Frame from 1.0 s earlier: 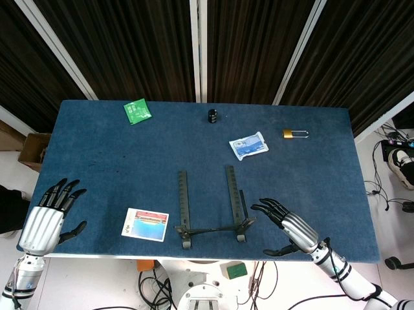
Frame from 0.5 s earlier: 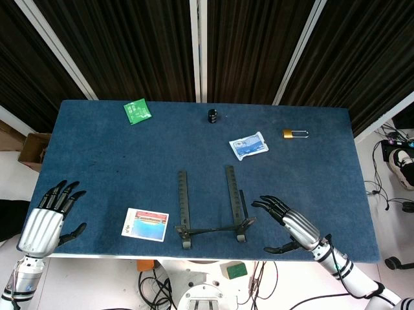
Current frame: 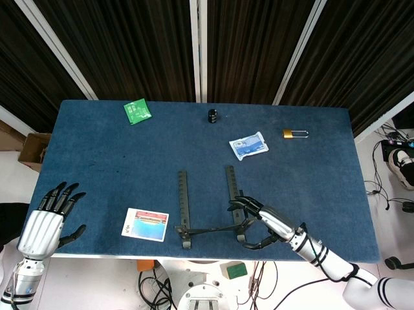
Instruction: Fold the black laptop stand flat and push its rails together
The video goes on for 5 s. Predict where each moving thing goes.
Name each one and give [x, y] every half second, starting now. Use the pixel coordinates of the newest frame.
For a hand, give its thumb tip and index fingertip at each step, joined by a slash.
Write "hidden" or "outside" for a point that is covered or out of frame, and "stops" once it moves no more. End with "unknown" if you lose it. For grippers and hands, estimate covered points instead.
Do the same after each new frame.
left robot hand: [85, 226]/[86, 193] [86, 227]/[87, 194] [89, 228]/[91, 195] [105, 230]/[110, 197] [131, 235]/[142, 201] [134, 230]/[146, 196] [128, 216]/[138, 181] [147, 197]/[166, 164] [165, 191]/[184, 158] [172, 191]/[191, 159] [175, 191]/[193, 160]
right robot hand: [243, 245]/[228, 209] [243, 249]/[226, 218] [242, 249]/[226, 225] [242, 245]/[227, 223] [238, 241]/[225, 215] [235, 218]/[231, 188] [239, 197]/[246, 165] [243, 218]/[234, 195] [246, 220]/[239, 205] [245, 214]/[237, 200] [242, 211]/[234, 197]

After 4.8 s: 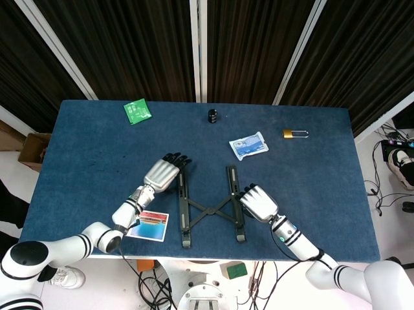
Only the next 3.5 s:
left robot hand: [174, 191]/[191, 160] [177, 191]/[194, 161] [184, 192]/[201, 166] [189, 192]/[206, 165] [161, 187]/[173, 149] [149, 189]/[158, 150] [144, 189]/[153, 149] [131, 189]/[139, 149]
right robot hand: [244, 211]/[236, 197] [238, 211]/[230, 196] [229, 212]/[221, 198] [220, 214]/[212, 200] [216, 229]/[188, 209] [213, 226]/[182, 209] [211, 221]/[188, 207] [211, 214]/[186, 194]

